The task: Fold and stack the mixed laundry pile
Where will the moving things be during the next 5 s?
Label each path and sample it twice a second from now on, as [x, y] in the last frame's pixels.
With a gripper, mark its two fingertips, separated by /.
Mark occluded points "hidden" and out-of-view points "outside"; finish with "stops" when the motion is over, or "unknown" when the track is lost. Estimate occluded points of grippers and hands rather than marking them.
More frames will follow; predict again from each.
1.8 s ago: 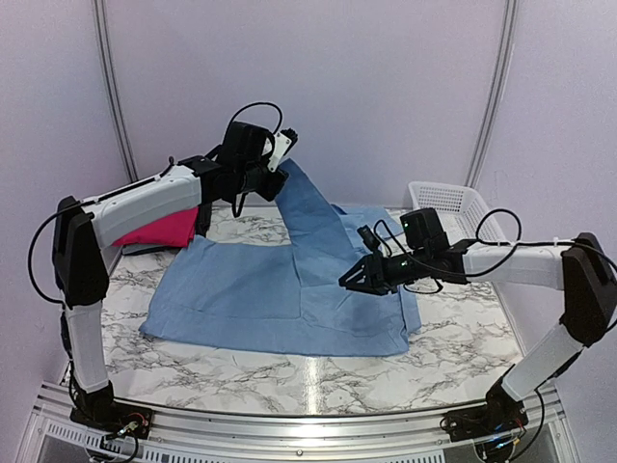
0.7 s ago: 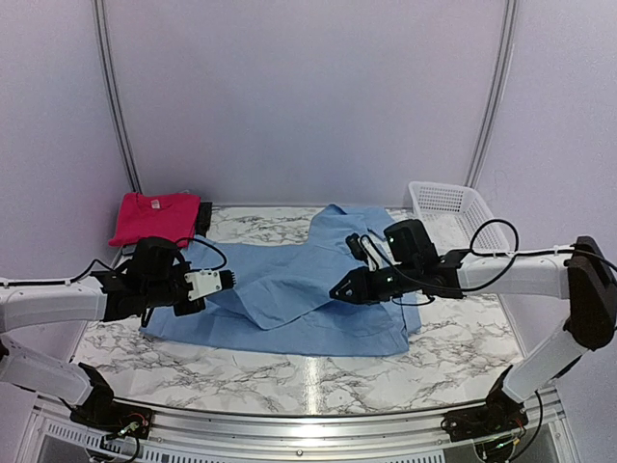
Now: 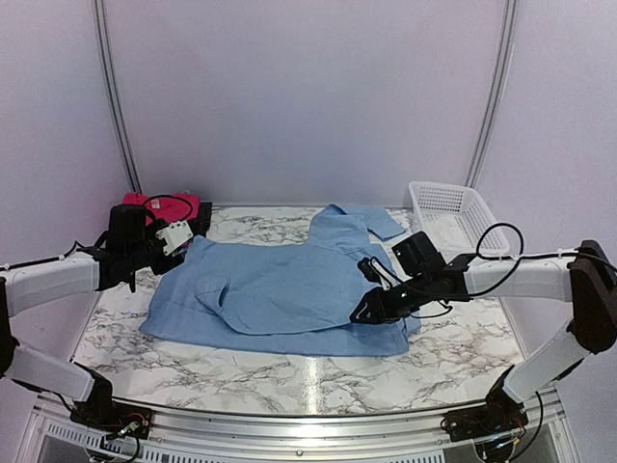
robot's left gripper: [174, 229]/[186, 252] [140, 183]/[176, 186] [211, 252]/[245, 265] [198, 267]/[230, 286] [152, 288]/[188, 296] [166, 297]/[194, 289] [170, 307]/[193, 298] [178, 298]/[183, 296] [177, 289]/[177, 289] [163, 286]/[181, 285] [170, 303]/[187, 300]
robot's right gripper: [352, 318]/[360, 318] [355, 285]/[365, 283] [338, 301]/[348, 299] [334, 316]/[344, 315] [337, 324]/[347, 322] [347, 309]/[357, 307] [357, 323]/[367, 321] [362, 329]/[372, 328] [364, 330]/[375, 328] [357, 301]/[367, 300] [347, 315]/[357, 314]

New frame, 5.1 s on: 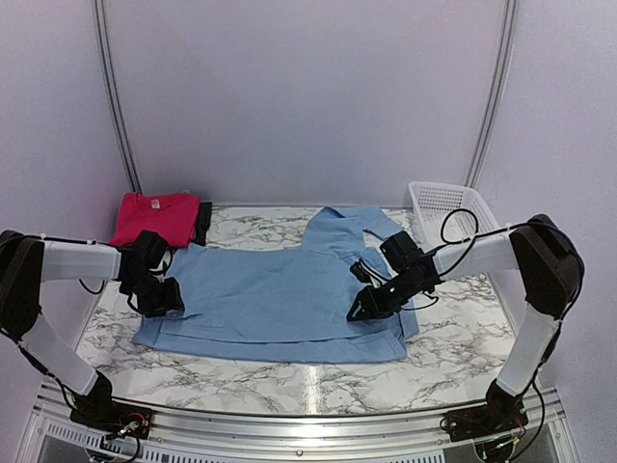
light blue long-sleeved shirt: [286, 296] [288, 309] [289, 321] [290, 333] [289, 330] [288, 327] [294, 329] [295, 328] [295, 326] [296, 322] [297, 318]
robot's left gripper: [167, 314]/[184, 309] [158, 350]/[174, 341] [164, 288]/[191, 278] [160, 276]/[184, 266] [181, 277]/[192, 271] [139, 249]/[161, 242] [157, 276]/[175, 270] [172, 256]/[190, 252] [176, 258]/[193, 253] [182, 262]/[193, 260] [187, 263]/[195, 262]
robot's right gripper: [349, 320]/[359, 319] [359, 367]/[368, 365] [368, 281]/[379, 282] [364, 308]/[374, 310] [366, 306]/[375, 307] [369, 304]/[379, 305] [375, 303]/[385, 303] [367, 248]/[379, 250] [361, 252]/[373, 255] [355, 231]/[355, 231] [356, 242]/[356, 242]

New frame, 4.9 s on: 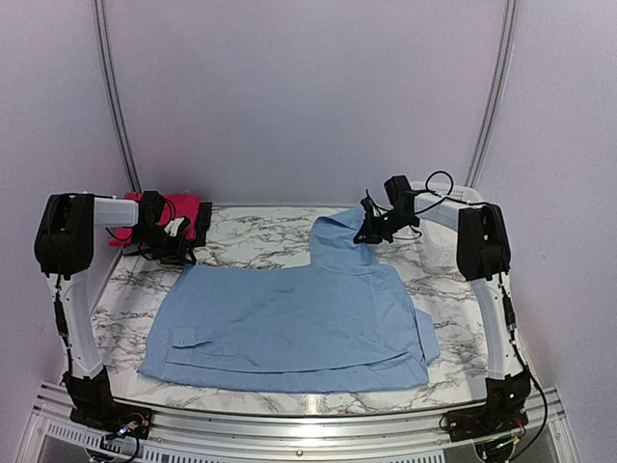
light blue long-sleeved shirt: [297, 318] [297, 318] [296, 316] [295, 323] [293, 332] [291, 340] stops
robot's left gripper: [186, 263]/[195, 262] [191, 261]/[191, 261] [188, 254]/[188, 254] [184, 251]/[184, 251] [171, 275]/[171, 275] [161, 283]/[170, 290] [164, 272]/[176, 279] [152, 222]/[183, 234] [162, 220]/[191, 231] stops
robot's right gripper: [356, 241]/[356, 241] [358, 225]/[358, 225] [363, 225]/[363, 225] [364, 231]/[364, 231] [375, 268]/[375, 268] [372, 323]/[372, 323] [372, 352]/[380, 352] [406, 264]/[421, 262] [424, 293]/[440, 296] [417, 285]/[434, 286] [414, 293]/[423, 292]

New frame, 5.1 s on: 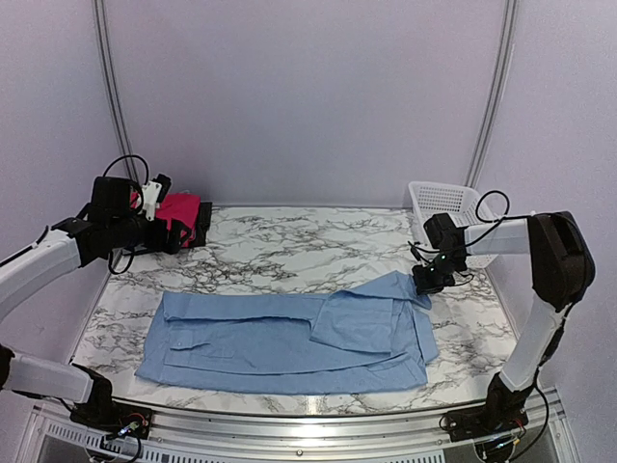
robot's left gripper: [160, 222]/[190, 232] [158, 213]/[188, 221] [227, 223]/[251, 250] [310, 250]/[329, 292] [319, 264]/[324, 279] [301, 261]/[301, 261] [305, 274]/[305, 274] [315, 288]/[315, 288] [291, 247]/[294, 274] [261, 215]/[273, 253] [284, 242]/[296, 269]
robot's right gripper: [418, 293]/[419, 292] [401, 246]/[401, 246] [350, 255]/[350, 255] [326, 253]/[326, 253] [323, 251]/[324, 252] [341, 216]/[356, 226] [347, 260]/[355, 239] [337, 279]/[340, 248] [331, 266]/[331, 266] [318, 267]/[318, 267] [304, 270]/[304, 270]

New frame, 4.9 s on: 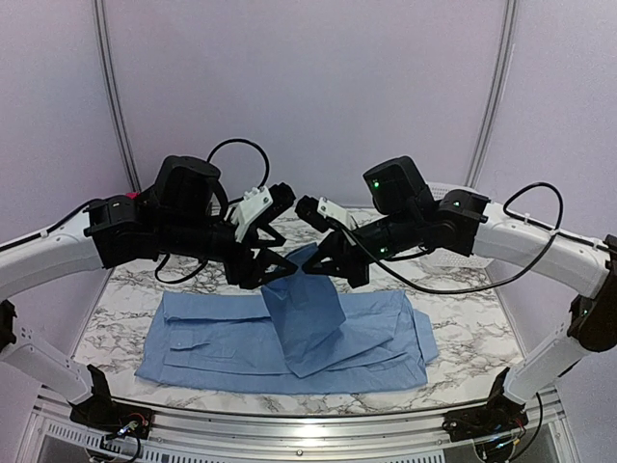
light blue long-sleeved shirt: [286, 338] [286, 338] [286, 337] [286, 342] [286, 342] [285, 341] [283, 342] [286, 343] [286, 343] [267, 325] [258, 309]
robot's left gripper: [284, 242]/[296, 269] [297, 261]/[297, 261] [296, 253]/[296, 253] [328, 297]/[328, 297] [340, 361]/[340, 361] [252, 265]/[252, 265] [191, 292]/[191, 292] [163, 309]/[183, 303] [188, 283]/[226, 283] [172, 274]/[208, 266] [173, 289]/[209, 288]
robot's right gripper: [304, 270]/[304, 270] [303, 272]/[304, 272] [346, 242]/[356, 215] [386, 192]/[405, 186] [363, 259]/[375, 255] [357, 276]/[368, 273] [360, 316]/[372, 314] [360, 276]/[373, 274] [339, 304]/[353, 301] [324, 307]/[336, 304] [315, 252]/[329, 248]

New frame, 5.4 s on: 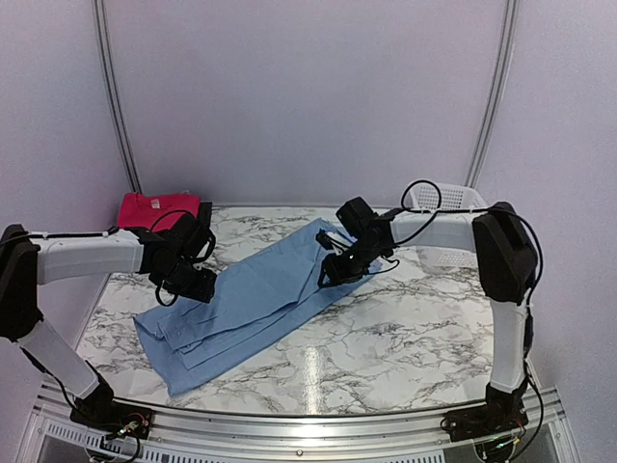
light blue long-sleeved shirt: [257, 300] [262, 304] [284, 314] [289, 314] [299, 303] [308, 294] [308, 294] [308, 294] [310, 296] [310, 286] [310, 275]
robot's left gripper: [192, 289]/[213, 294] [228, 321]/[234, 324] [266, 317]/[276, 321] [245, 297]/[254, 299] [239, 294]/[254, 296] [229, 325]/[247, 320] [239, 365]/[255, 356] [255, 369]/[269, 362] [265, 374]/[267, 373] [266, 367]/[266, 367] [266, 297]/[266, 297]
robot's right gripper: [321, 285]/[332, 282] [326, 269]/[335, 268] [331, 255]/[341, 254] [307, 288]/[317, 286] [323, 267]/[333, 266] [346, 272]/[357, 273] [371, 352]/[383, 355] [363, 360]/[372, 364] [362, 371]/[363, 371] [364, 365]/[364, 365] [357, 299]/[357, 299]

